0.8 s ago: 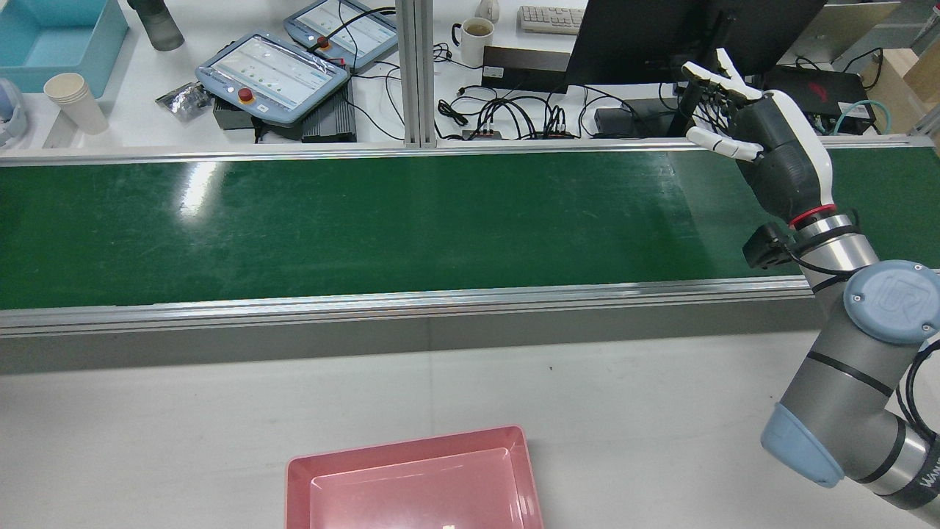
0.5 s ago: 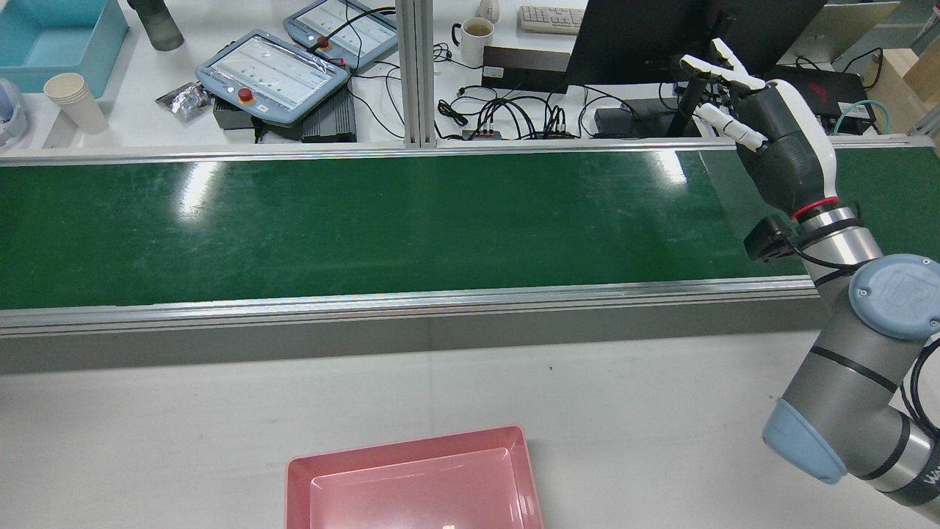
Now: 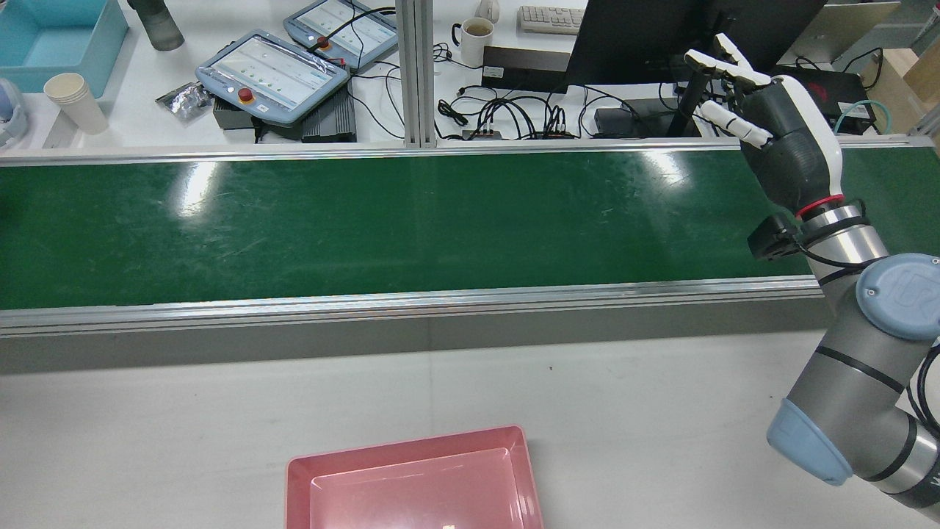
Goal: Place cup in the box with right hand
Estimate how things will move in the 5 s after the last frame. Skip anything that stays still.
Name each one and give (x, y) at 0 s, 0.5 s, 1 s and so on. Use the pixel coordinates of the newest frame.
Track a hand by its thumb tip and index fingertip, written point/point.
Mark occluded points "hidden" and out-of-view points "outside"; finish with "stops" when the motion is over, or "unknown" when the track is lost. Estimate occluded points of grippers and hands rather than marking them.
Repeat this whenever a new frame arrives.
blue plastic cup: hidden hidden (69, 195) (133, 194) (199, 192) (262, 189) (327, 187) (390, 185) (453, 184) (516, 182) (576, 180)
five-fingered robot hand: (703, 106)/(687, 54) (681, 133)/(677, 77) (668, 150)/(668, 95) (665, 150)/(658, 101) (646, 155)/(645, 94) (618, 171)/(628, 88) (617, 180)/(620, 102) (634, 174)/(629, 121) (627, 182)/(624, 126) (621, 191)/(620, 132) (618, 199)/(619, 139)

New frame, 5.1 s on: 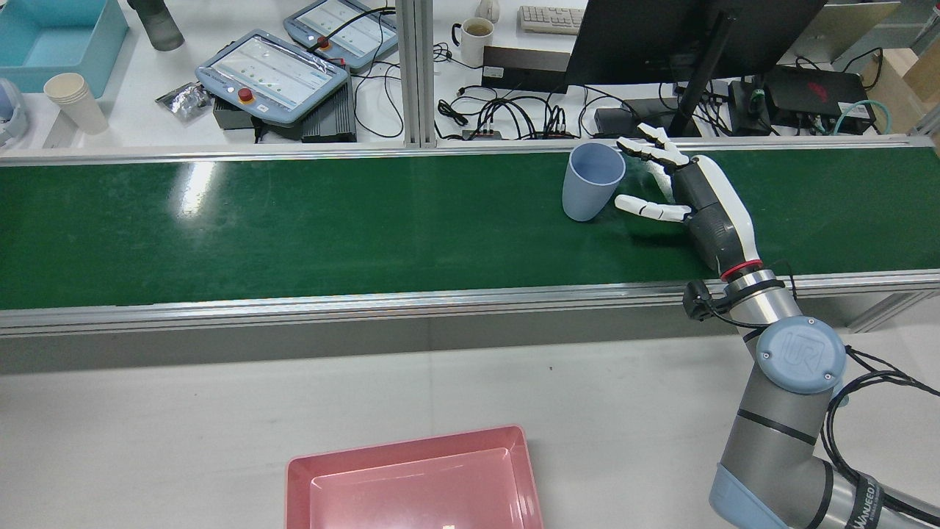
blue plastic cup: (592, 179) (641, 179) (661, 176) (663, 152) (578, 195) (473, 338) (427, 455) (421, 473) (412, 482) (441, 477) (471, 473)
five-fingered robot hand: (617, 201)/(618, 141) (617, 198)/(618, 142) (634, 178)/(625, 149) (632, 157)/(623, 128) (544, 217)/(531, 179) (439, 374)/(426, 324) (395, 499)/(383, 442) (399, 527)/(378, 452) (401, 528)/(378, 413) (407, 467)/(378, 365) (413, 407)/(379, 317)

